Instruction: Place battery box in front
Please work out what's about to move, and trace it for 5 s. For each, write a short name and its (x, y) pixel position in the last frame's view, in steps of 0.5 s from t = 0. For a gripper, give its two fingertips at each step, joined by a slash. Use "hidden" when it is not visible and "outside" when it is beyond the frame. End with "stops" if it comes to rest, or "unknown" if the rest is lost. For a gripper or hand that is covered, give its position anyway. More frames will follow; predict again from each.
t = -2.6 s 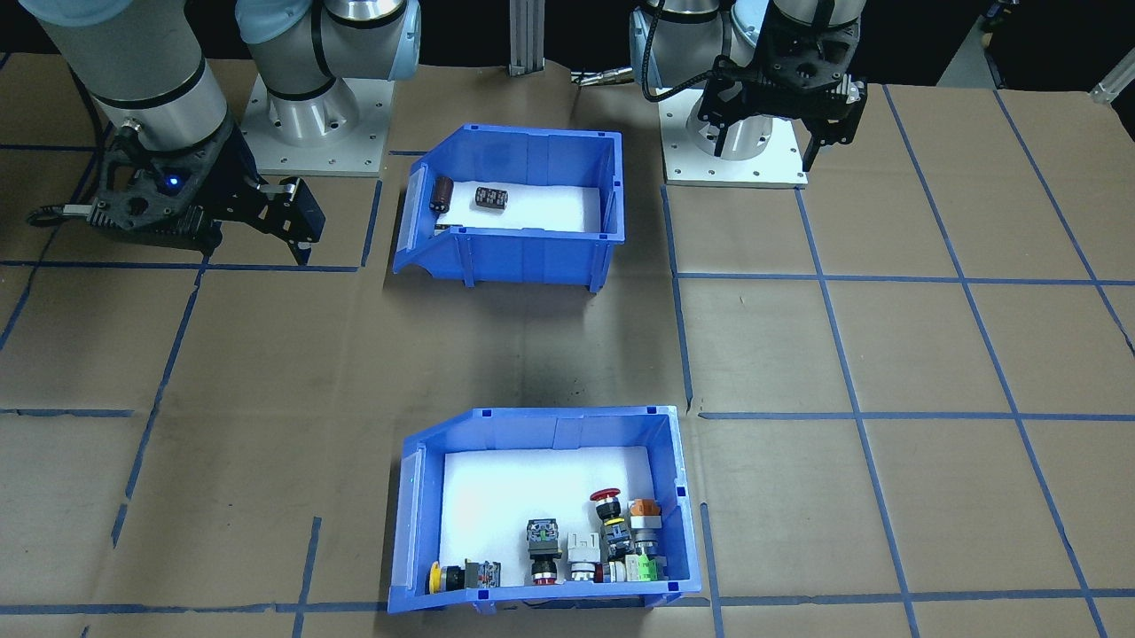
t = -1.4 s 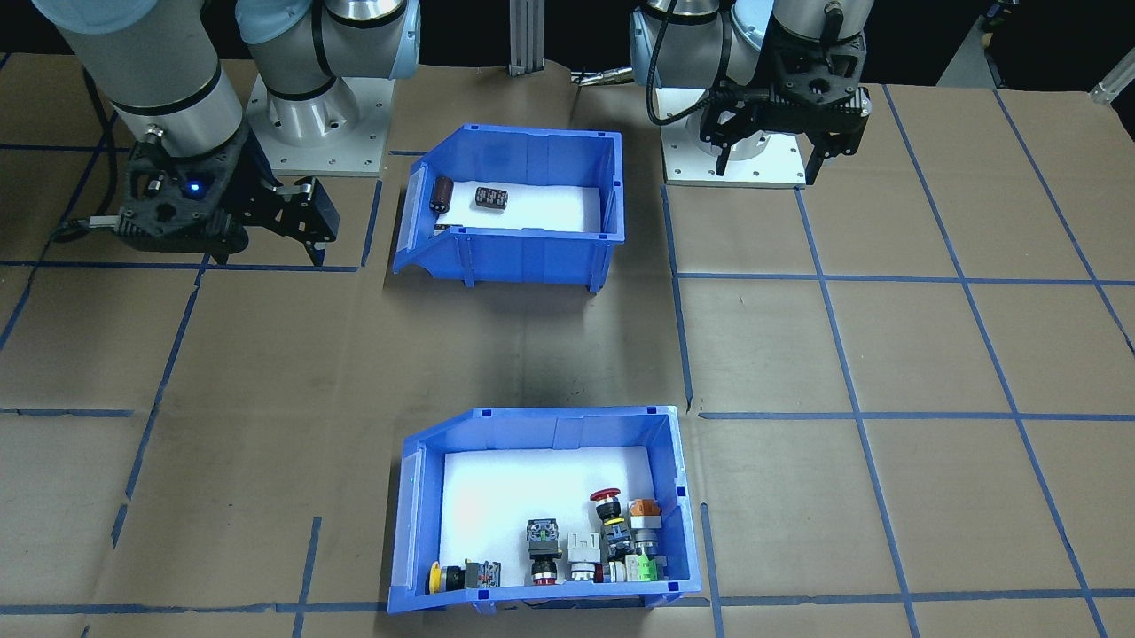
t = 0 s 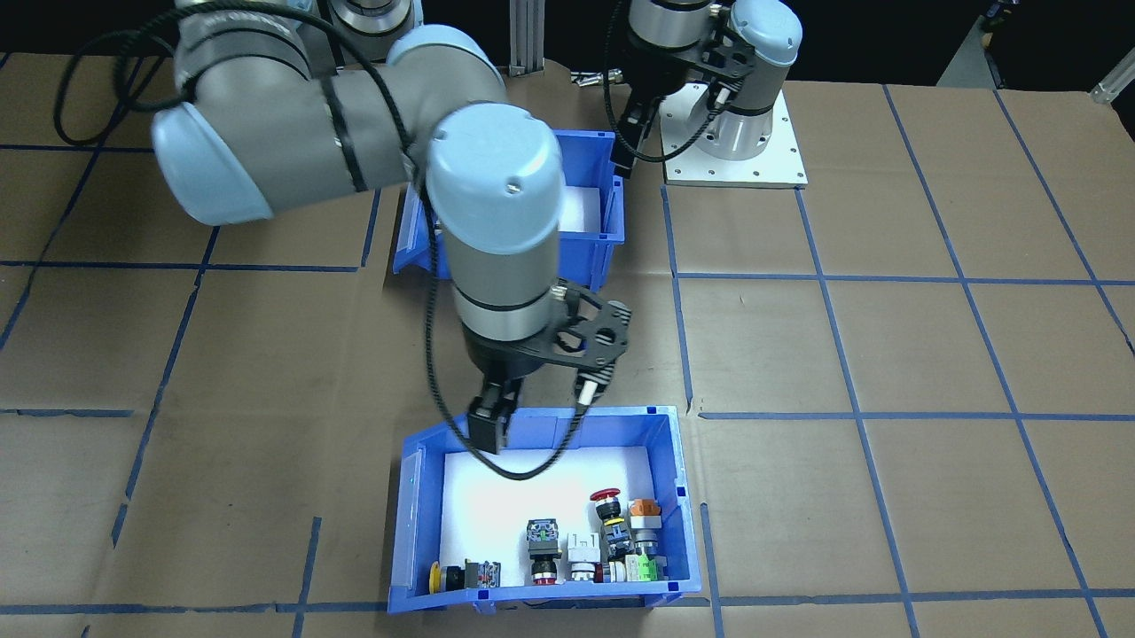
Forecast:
blue bin with batteries: (511, 206) (511, 206) (511, 206) (511, 205) (511, 204) (511, 204) (518, 206) (524, 207) (549, 274) (576, 347) (531, 449)
blue bin with push buttons: (543, 509) (543, 509) (542, 509) (534, 511) (527, 514) (505, 516) (351, 519) (197, 522) (161, 443) (137, 356) (140, 351)
robot's left gripper: (645, 125)/(623, 173) (581, 106)/(571, 153) (556, 115)/(553, 155) (549, 114)/(545, 153) (554, 120)/(550, 157) (552, 134)/(549, 157) (538, 149)/(538, 149) (549, 152)/(549, 153) (600, 202)/(600, 202) (604, 278)/(604, 278) (561, 386)/(561, 386)
robot's right gripper: (529, 365)/(498, 438) (560, 376)/(561, 453) (580, 396)/(587, 462) (574, 429)/(577, 452) (573, 433)/(574, 436) (537, 429)/(538, 432) (396, 451)/(395, 455) (250, 434)/(249, 438) (175, 358)/(175, 361) (175, 285)/(174, 288) (180, 278)/(179, 281)

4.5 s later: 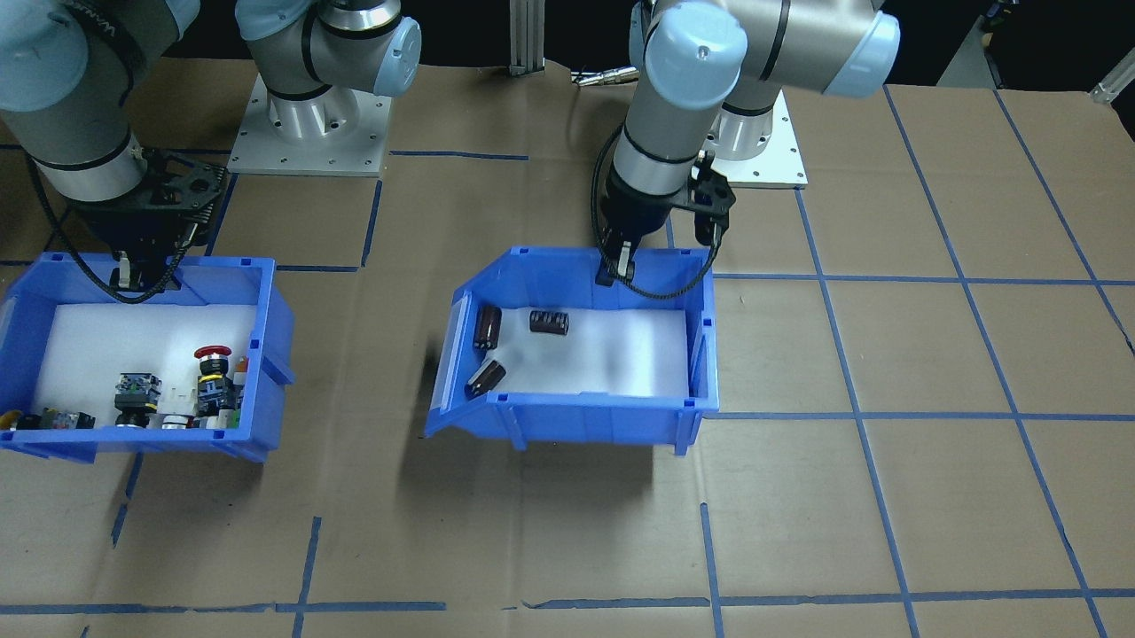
blue bin with batteries: (576, 347) (531, 449) (515, 499) (516, 521) (518, 527) stops
blue bin with push buttons: (137, 356) (140, 351) (145, 347) (149, 345) (172, 330) (202, 310) (277, 291) (355, 277) (427, 269) (462, 266) (466, 267)
robot's left gripper: (604, 278)/(604, 278) (561, 386)/(561, 386) (542, 425)/(542, 428) (541, 441)/(541, 446) (541, 416)/(543, 471) (545, 409)/(545, 477) (575, 366)/(566, 434) (669, 263)/(623, 315) (730, 189)/(651, 202) (744, 158)/(660, 142) (763, 165)/(676, 150)
robot's right gripper: (175, 285)/(174, 288) (180, 278)/(179, 281) (182, 277)/(181, 281) (186, 275)/(185, 279) (196, 270)/(195, 274) (231, 246)/(230, 250) (304, 229)/(304, 233) (397, 210)/(397, 214) (475, 209)/(475, 212) (500, 184)/(495, 224) (502, 180)/(497, 222)

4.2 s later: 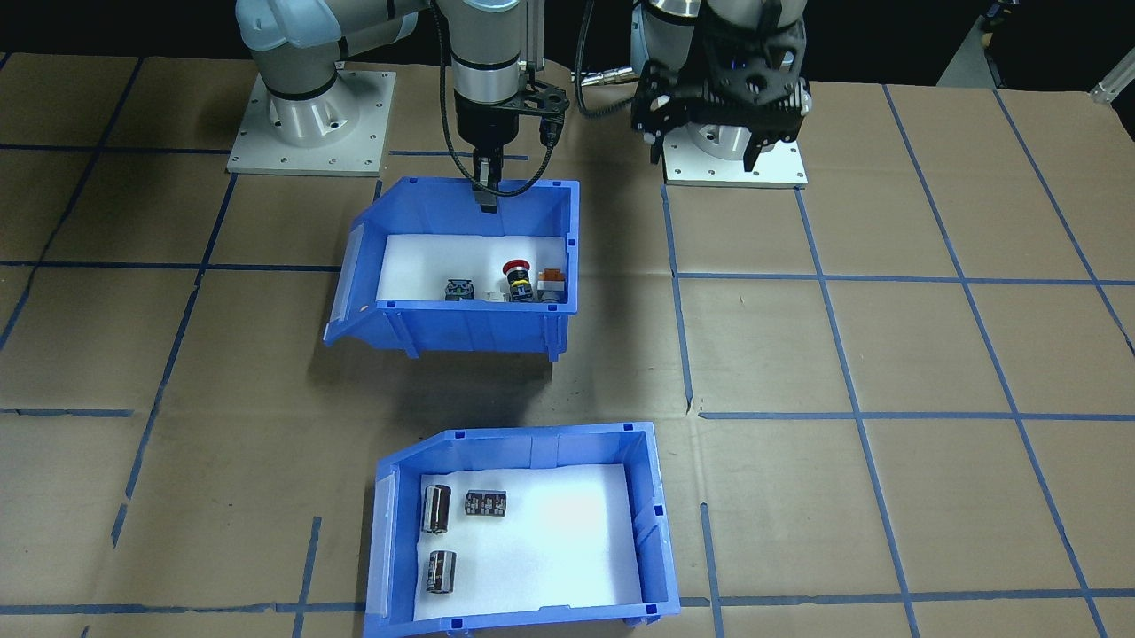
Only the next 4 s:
robot's left gripper: (741, 164)/(657, 157) (749, 162)/(663, 145) (767, 166)/(681, 152) stops
robot's right gripper: (492, 205)/(491, 213) (502, 184)/(497, 226) (495, 168)/(487, 209) (458, 148)/(436, 194) (377, 170)/(323, 216) (318, 199)/(229, 211) (300, 237)/(211, 226) (300, 263)/(214, 248) (297, 265)/(210, 250)

